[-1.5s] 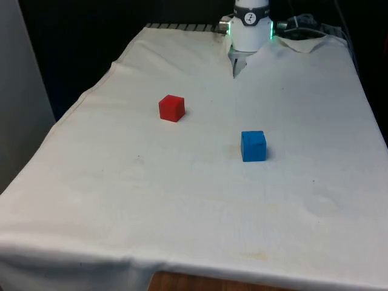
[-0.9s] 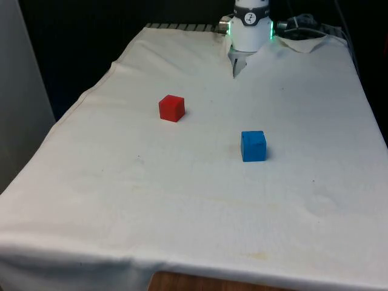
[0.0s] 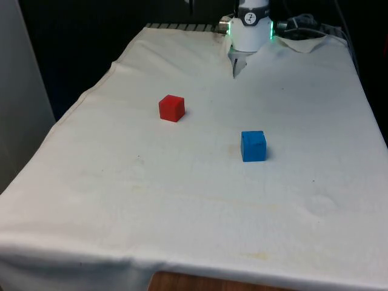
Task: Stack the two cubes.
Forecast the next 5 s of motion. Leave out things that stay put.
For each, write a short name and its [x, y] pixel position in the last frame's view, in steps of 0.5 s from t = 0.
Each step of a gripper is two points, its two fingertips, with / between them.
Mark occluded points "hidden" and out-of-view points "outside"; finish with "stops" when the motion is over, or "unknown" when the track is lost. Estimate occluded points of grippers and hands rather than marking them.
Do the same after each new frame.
black two-finger gripper: [191, 15]/[236, 16] [183, 26]/[226, 29] [176, 37]/[217, 41] [169, 49]/[208, 53] [160, 59]/[198, 65] [158, 70]/[194, 76] [160, 78]/[195, 85] [162, 86]/[196, 93] [162, 92]/[194, 99] [159, 97]/[192, 103] [158, 99]/[190, 107]

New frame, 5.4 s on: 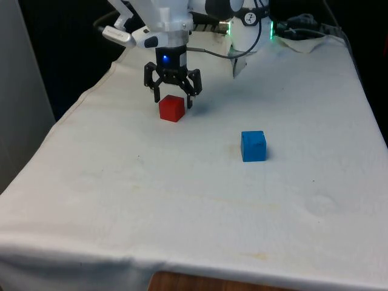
red cube: [172, 109] [172, 109] [171, 109] [171, 108] [171, 103] [171, 98] [169, 92] [170, 85] [173, 81] [179, 82] [188, 84]
black two-finger gripper: [157, 101]/[189, 108] [157, 103]/[189, 109] [160, 105]/[185, 111] [162, 105]/[183, 111] [162, 101]/[183, 106] [160, 96]/[183, 101] [159, 89]/[182, 95] [159, 83]/[183, 88] [161, 78]/[186, 83] [167, 79]/[192, 84] [176, 83]/[202, 87]

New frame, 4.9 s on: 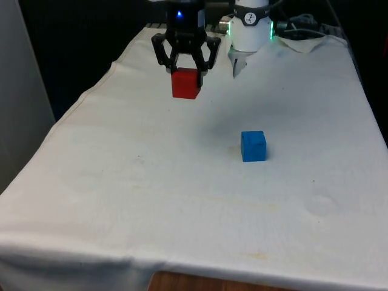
red cube: [186, 84] [198, 87] [209, 92] [222, 95] [234, 100] [242, 108] [251, 117] [257, 123] [259, 128] stops
black two-finger gripper: [174, 82]/[200, 87] [185, 86]/[212, 90] [196, 92]/[223, 95] [209, 96]/[236, 98] [220, 102]/[248, 103] [229, 110]/[257, 111] [237, 119]/[265, 120] [244, 125]/[271, 126] [245, 129]/[273, 130] [243, 131]/[270, 132] [240, 129]/[275, 130]

